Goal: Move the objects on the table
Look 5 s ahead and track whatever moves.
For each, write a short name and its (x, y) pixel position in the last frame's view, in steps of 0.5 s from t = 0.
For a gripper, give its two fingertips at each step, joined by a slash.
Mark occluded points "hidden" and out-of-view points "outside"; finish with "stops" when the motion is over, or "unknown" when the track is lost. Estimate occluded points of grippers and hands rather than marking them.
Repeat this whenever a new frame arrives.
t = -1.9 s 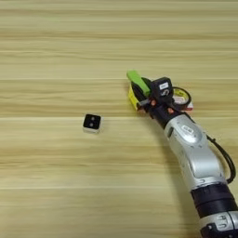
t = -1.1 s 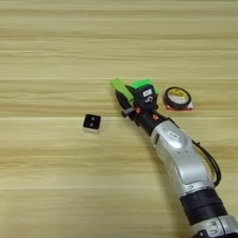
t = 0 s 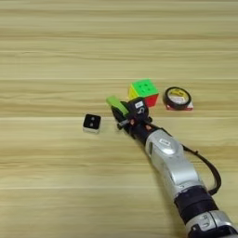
small black and silver camera: (92, 123) (92, 123) (92, 123) (92, 123) (92, 123) (92, 123) (92, 123) (93, 123) (95, 120) (116, 105) (137, 90)
black two-finger gripper: (111, 106)/(121, 101) (109, 107)/(122, 100) (102, 102)/(123, 92) (82, 122)/(107, 102) (80, 130)/(104, 109) (79, 132)/(102, 111) (79, 131)/(100, 111) (83, 128)/(98, 113) (86, 125)/(101, 111) (106, 108)/(123, 97) (126, 91)/(144, 84)

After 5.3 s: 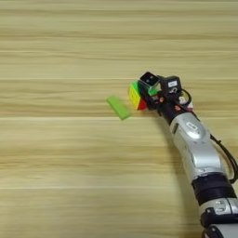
black tape roll on card: (178, 99) (178, 99) (178, 99) (178, 99) (178, 99) (178, 99) (178, 99) (178, 99) (178, 99) (179, 97) (184, 85)
black two-finger gripper: (138, 81)/(157, 75) (134, 82)/(156, 75) (131, 80)/(160, 73) (151, 61)/(186, 56) (168, 68)/(203, 68) (163, 78)/(195, 77) (162, 85)/(193, 84) (162, 90)/(192, 88) (162, 92)/(191, 90) (163, 91)/(191, 89) (167, 80)/(197, 79)

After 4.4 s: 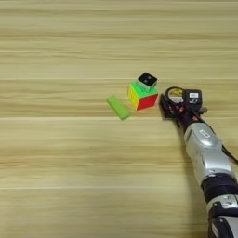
black tape roll on card: (178, 99) (183, 88) (185, 78) (170, 78) (146, 85) (125, 95) (108, 103) (101, 110) (97, 112) stops
black two-finger gripper: (162, 94)/(190, 91) (167, 82)/(196, 81) (167, 73)/(198, 73) (151, 75)/(183, 73) (128, 82)/(159, 78) (107, 94)/(137, 86) (91, 105)/(119, 93) (84, 113)/(110, 99) (81, 115)/(106, 101) stops

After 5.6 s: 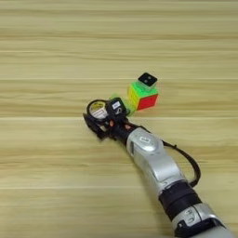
black tape roll on card: (99, 112) (100, 110) (112, 107) (128, 110) (152, 119) (157, 122) stops
black two-finger gripper: (83, 113)/(107, 100) (84, 112)/(109, 99) (95, 107)/(122, 95) (110, 110)/(139, 100) (135, 116)/(165, 110) (140, 119)/(169, 113) (138, 118)/(168, 112) (135, 116)/(166, 109) (131, 96)/(163, 87) (132, 87)/(164, 78) (133, 82)/(163, 75)

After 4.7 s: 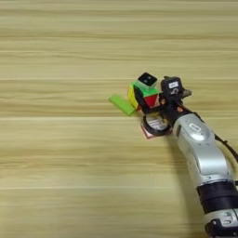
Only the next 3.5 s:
small black and silver camera: (147, 81) (147, 81) (147, 81) (152, 78) (158, 76) (171, 77) (175, 89) (178, 97)
black two-finger gripper: (133, 84)/(165, 76) (133, 81)/(161, 74) (137, 83)/(157, 77) (144, 81)/(163, 76) (150, 79)/(168, 76) (164, 80)/(181, 78) (168, 92)/(186, 90) (171, 99)/(188, 98)

